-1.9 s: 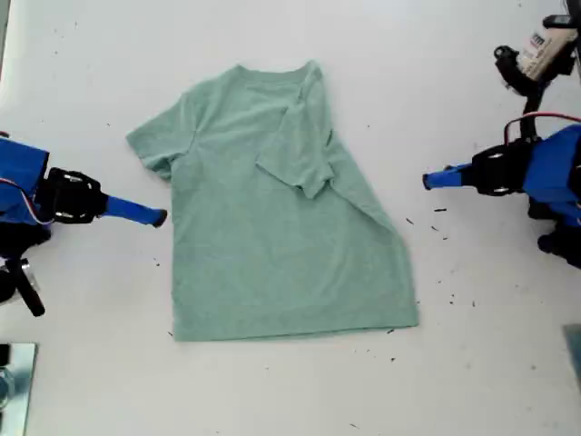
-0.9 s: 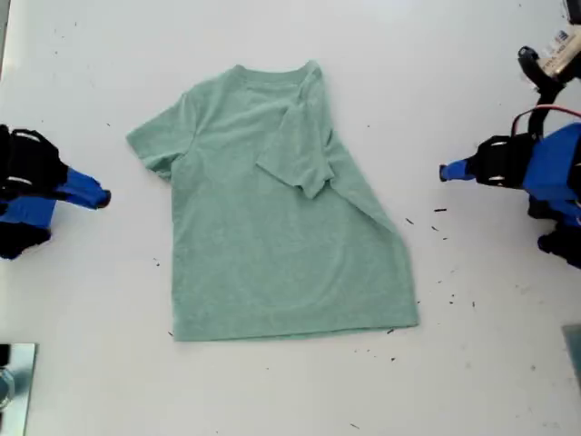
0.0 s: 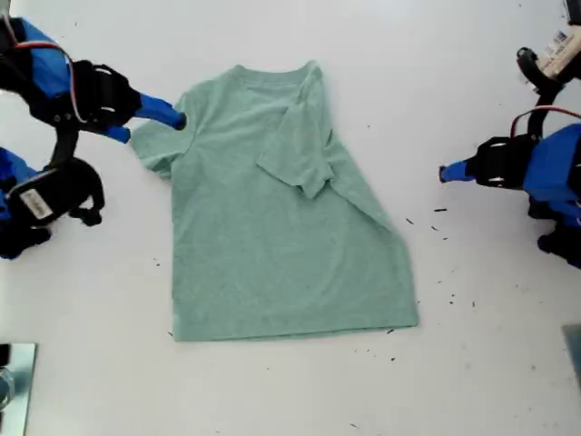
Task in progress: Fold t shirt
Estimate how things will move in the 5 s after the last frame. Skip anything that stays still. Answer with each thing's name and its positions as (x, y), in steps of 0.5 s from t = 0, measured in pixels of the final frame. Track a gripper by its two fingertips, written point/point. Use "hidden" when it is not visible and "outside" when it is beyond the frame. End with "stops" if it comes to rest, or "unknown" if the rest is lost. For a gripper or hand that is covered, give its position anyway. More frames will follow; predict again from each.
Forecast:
green t-shirt: (274, 216) (274, 216) (271, 218) (275, 220) (281, 223) stops
robot's left gripper: (141, 138)/(177, 131) (141, 146)/(175, 137) (153, 150)/(156, 149) (187, 119)/(187, 119) (217, 122)/(217, 122) (283, 157)/(313, 163) (216, 145)/(231, 146) (154, 183)/(154, 183) (153, 183)/(153, 183) stops
robot's right gripper: (441, 178)/(444, 178) (441, 180)/(443, 180) (440, 180)/(443, 181) (440, 183)/(442, 183) (439, 185)/(442, 185) (439, 184)/(442, 185) (439, 185)/(442, 185) (436, 195)/(439, 194) (419, 211)/(444, 200) (414, 248)/(452, 231) (402, 270)/(417, 265)

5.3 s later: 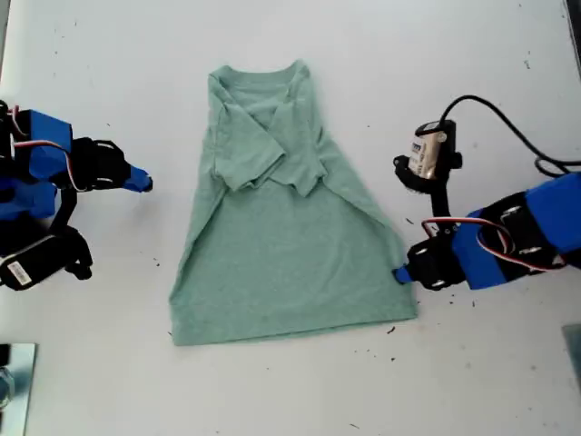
green t-shirt: (283, 226) (296, 229) (285, 224) (274, 217) (274, 217) (274, 217) (274, 217) (273, 217) (267, 214) (267, 208) (271, 206)
robot's left gripper: (150, 186)/(150, 186) (150, 186)/(150, 186) (150, 186)/(150, 186) (150, 186)/(150, 186) (158, 193)/(158, 193) (168, 243)/(169, 244) (155, 280)/(188, 288) (174, 316)/(194, 322) (172, 290)/(172, 290) (215, 284)/(215, 284) (305, 304)/(323, 321)
robot's right gripper: (401, 273)/(402, 272) (406, 266)/(406, 266) (314, 286)/(315, 285) (326, 275)/(343, 249) (428, 195)/(430, 194) (433, 184)/(435, 184) stops

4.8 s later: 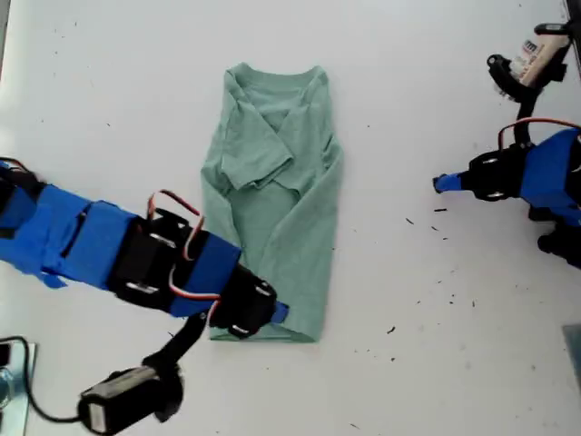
green t-shirt: (271, 206) (271, 206) (271, 206) (271, 206) (271, 206) (272, 208) (273, 211) (274, 216) (289, 259) (295, 224) (299, 209)
robot's left gripper: (276, 312)/(278, 314) (270, 263)/(285, 273) (166, 215)/(166, 215) (146, 221)/(146, 221) (176, 251)/(179, 252) (200, 277)/(233, 294) (206, 302)/(235, 319) (232, 322)/(233, 323) (243, 343)/(243, 344) (269, 240)/(270, 241) (248, 88)/(272, 91)
robot's right gripper: (434, 186)/(437, 185) (434, 186)/(437, 185) (434, 186)/(437, 185) (434, 186)/(437, 185) (399, 227)/(402, 225) (317, 279)/(349, 257) (320, 296)/(351, 278) (306, 310)/(310, 308) (304, 381)/(306, 376) (307, 265)/(310, 262) (390, 124)/(429, 127)

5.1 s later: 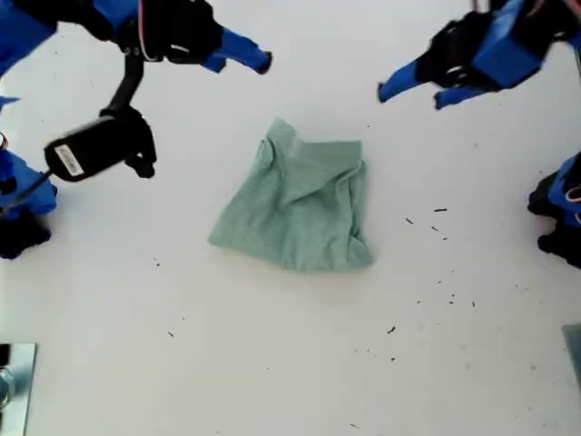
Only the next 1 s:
robot's left gripper: (235, 75)/(259, 76) (176, 143)/(182, 141) (158, 183)/(163, 179)
robot's right gripper: (414, 105)/(452, 111) (452, 155)/(468, 161) (438, 184)/(452, 185)

